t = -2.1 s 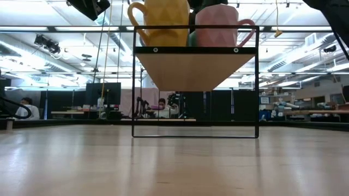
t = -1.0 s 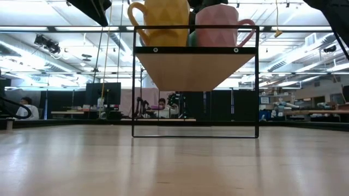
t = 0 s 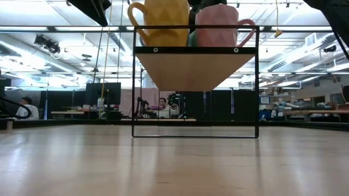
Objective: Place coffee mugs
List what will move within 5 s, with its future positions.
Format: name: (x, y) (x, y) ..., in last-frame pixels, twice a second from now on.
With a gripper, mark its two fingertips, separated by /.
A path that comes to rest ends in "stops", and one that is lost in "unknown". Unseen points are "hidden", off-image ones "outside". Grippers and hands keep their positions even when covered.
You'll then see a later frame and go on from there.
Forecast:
robot's left gripper: (106, 25)/(98, 20) (104, 25)/(97, 19) (104, 25)/(97, 18) (104, 25)/(97, 18) (108, 22)/(101, 15) (109, 21)/(102, 14) (109, 21)/(102, 14) (109, 20)/(102, 14) (111, 19)/(104, 11) stops
robot's right gripper: (180, 49)/(182, 53) (181, 33)/(183, 37) outside outside outside outside outside outside outside outside (303, 14)/(304, 15)

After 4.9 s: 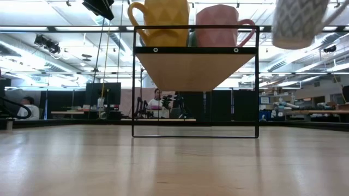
white patterned mug: (300, 16) (269, 35) (244, 50) hidden hidden hidden hidden hidden hidden hidden hidden
robot's right gripper: (313, 11)/(314, 12) (276, 31)/(277, 32) (248, 52)/(248, 53) (228, 45)/(229, 45) (222, 52)/(222, 52) (214, 51)/(215, 51) (211, 50)/(211, 50) (209, 54)/(210, 55) (209, 54)/(210, 55) (205, 52)/(206, 54) (204, 50)/(206, 53)

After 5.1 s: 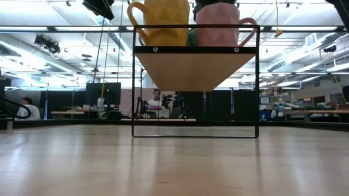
robot's left gripper: (112, 18)/(105, 11) (112, 18)/(105, 11) outside outside (86, 15)/(80, 8) (87, 30)/(82, 24) (93, 49)/(90, 44) (93, 49)/(89, 45) (92, 50)/(89, 45) (92, 50)/(89, 46) (90, 47)/(85, 45)
robot's right gripper: (204, 48)/(205, 51) (200, 39)/(202, 42) (207, 11)/(207, 15) outside/(226, 1) (250, 6)/(248, 11) (260, 16)/(258, 21) (266, 27)/(264, 32) (269, 34)/(266, 38) (266, 44)/(264, 48) (266, 52)/(263, 56) (266, 52)/(263, 56)

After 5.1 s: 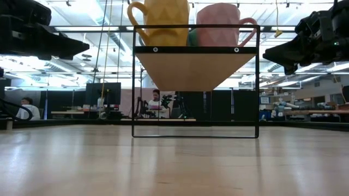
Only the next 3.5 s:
robot's left gripper: (89, 48)/(83, 47) (88, 59)/(80, 57) (88, 57)/(81, 55) (88, 51)/(81, 47) (87, 41)/(80, 37) stops

